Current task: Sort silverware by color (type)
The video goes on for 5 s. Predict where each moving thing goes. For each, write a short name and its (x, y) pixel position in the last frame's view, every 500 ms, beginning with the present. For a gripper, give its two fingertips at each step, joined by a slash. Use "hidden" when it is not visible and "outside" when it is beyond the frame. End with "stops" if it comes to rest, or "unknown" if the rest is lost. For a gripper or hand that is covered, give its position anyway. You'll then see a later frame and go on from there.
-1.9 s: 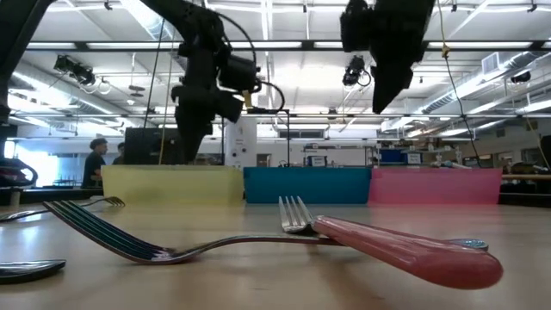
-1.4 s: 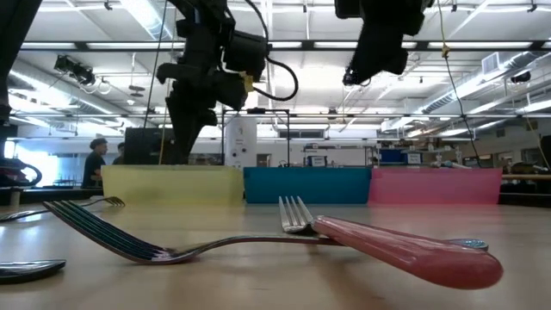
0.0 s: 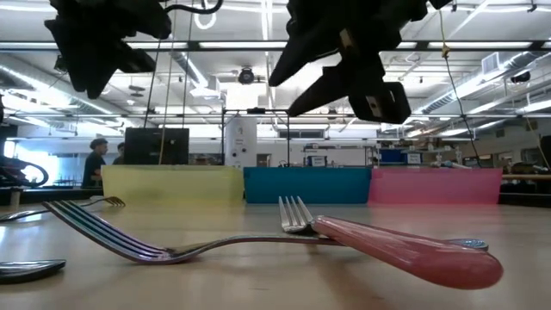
pink-handled fork: (391, 243) (391, 243) (391, 243) (391, 243) (391, 243) (391, 243) (407, 240) (412, 237) (404, 234) (399, 221) (395, 174)
iridescent metal fork: (263, 238) (263, 238) (263, 238) (263, 238) (263, 238) (263, 238) (263, 238) (261, 238) (257, 237) (255, 236) (251, 235)
robot's right gripper: (281, 88)/(298, 115) (286, 121)/(308, 149) (298, 126)/(325, 154) (282, 163)/(316, 194) (314, 196)/(344, 215) (308, 227)/(341, 245) (335, 254)/(353, 261) (334, 254)/(346, 259) (327, 252)/(336, 256) (332, 242)/(337, 244) (370, 158)/(370, 158)

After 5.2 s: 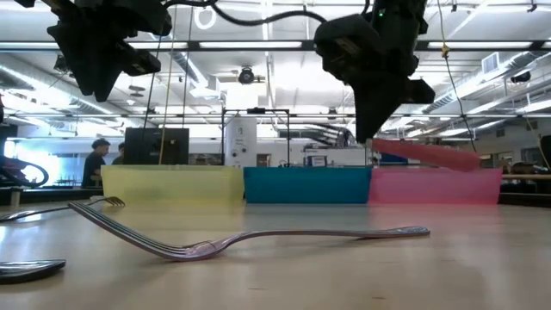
pink-handled fork: (392, 147) (403, 140) (411, 148) (419, 156) (424, 160) hidden hidden hidden hidden hidden hidden
robot's left gripper: (101, 100)/(89, 95) (112, 101)/(101, 96) (160, 106)/(154, 103) (171, 114)/(168, 114) (171, 118)/(170, 118) (177, 116)/(176, 117) (177, 116)/(176, 117) (138, 152)/(141, 153) (107, 162)/(115, 161) (94, 163)/(105, 163) (84, 185)/(96, 187)
robot's right gripper: (364, 142)/(364, 142) (389, 137)/(389, 137) (400, 123)/(400, 123) (411, 140)/(411, 140) (411, 161)/(411, 161) (404, 167)/(405, 167) (401, 166)/(403, 166) (391, 164)/(392, 164) (387, 163)/(388, 163) stops

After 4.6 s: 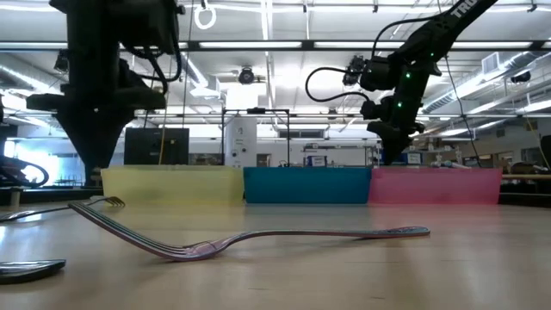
silver fork: (57, 209) (61, 208) (66, 206) (71, 205) (144, 175) (218, 145) (262, 127) hidden hidden hidden hidden
robot's left gripper: (94, 167)/(104, 168) (86, 189)/(98, 190) (75, 212)/(87, 215) (84, 212)/(85, 212) (186, 161)/(186, 161) (272, 93)/(272, 93) (283, 123)/(283, 123) (291, 158)/(291, 158) (298, 175)/(298, 175) (305, 157)/(308, 157) (295, 137)/(297, 134)
robot's right gripper: (386, 163)/(388, 163) (386, 163)/(387, 163) (387, 163)/(388, 163) (386, 163)/(387, 163) (385, 163)/(386, 163) (385, 163)/(386, 163) (381, 159)/(383, 159) (374, 156)/(376, 156) (374, 156)/(376, 156) (368, 157)/(369, 158) (392, 140)/(393, 142)

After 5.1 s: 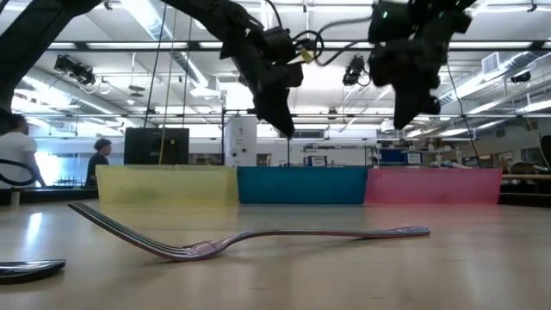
pink-handled knife: hidden hidden hidden hidden hidden hidden hidden (541, 172) (465, 123) (423, 134) (420, 161)
robot's left gripper: (291, 134)/(292, 131) (304, 117)/(304, 112) (302, 112)/(299, 106) (303, 109)/(302, 101) (303, 107)/(304, 98) (304, 104)/(305, 94) (304, 104)/(304, 94) (289, 113)/(289, 104) (272, 123)/(269, 116) (272, 127)/(268, 122) (272, 127)/(270, 121)
robot's right gripper: (396, 128)/(397, 130) (484, 98)/(485, 101) outside outside outside outside outside outside (489, 127)/(487, 126) (438, 136)/(438, 135) (429, 162)/(429, 161)

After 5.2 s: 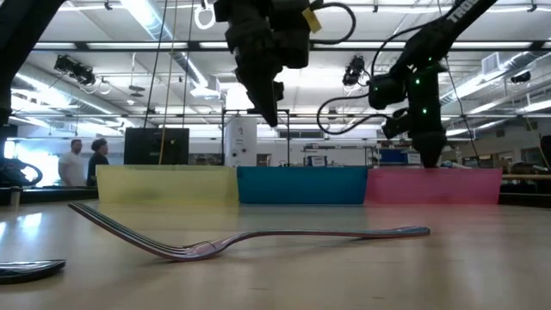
iridescent metal fork: (249, 234) (249, 234) (249, 234) (249, 234) (249, 234) (250, 235) (254, 236) (264, 239) (266, 238) (275, 234) (291, 223)
robot's left gripper: (273, 124)/(271, 118) (271, 124)/(267, 118) (247, 130)/(244, 124) (252, 134)/(251, 124) (279, 129)/(280, 117) (281, 166)/(286, 158) (287, 233)/(297, 233) (299, 221)/(312, 218) (296, 224)/(309, 222) (292, 255)/(304, 258) (302, 238)/(303, 238)
robot's right gripper: (430, 172)/(429, 171) (437, 186)/(437, 185) (433, 168)/(432, 165) (421, 139)/(422, 136) (415, 125)/(416, 124) (411, 121)/(412, 121) (412, 119)/(412, 119) (417, 120)/(417, 120) (417, 120)/(417, 120) (417, 120)/(417, 120) (425, 122)/(426, 122)

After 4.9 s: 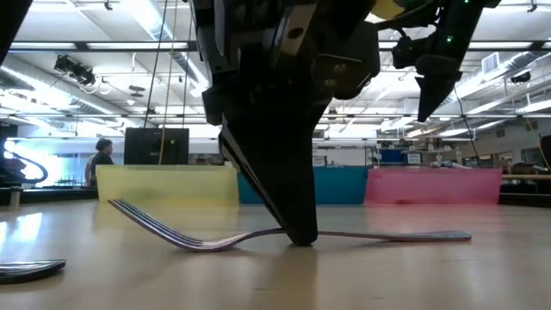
iridescent metal fork: (288, 231) (286, 184) (257, 141) (222, 136) (186, 152) hidden hidden hidden hidden hidden hidden
robot's left gripper: (297, 249)/(298, 249) (296, 181)/(296, 181) (261, 135)/(261, 135) (220, 131)/(220, 131) (182, 153)/(183, 153) (176, 186)/(177, 186) (170, 191)/(171, 192) (184, 160)/(187, 159) (180, 101)/(183, 97) (122, 121)/(117, 113) (24, 129)/outside
robot's right gripper: (420, 121)/(421, 121) (437, 130)/(438, 130) (457, 153)/(456, 152) (455, 153)/(454, 152) (455, 153)/(454, 152) (455, 153)/(454, 152) (454, 153)/(453, 152) (443, 151)/(443, 150) (434, 149)/(434, 149) (427, 148)/(428, 147) (419, 145)/(420, 145)

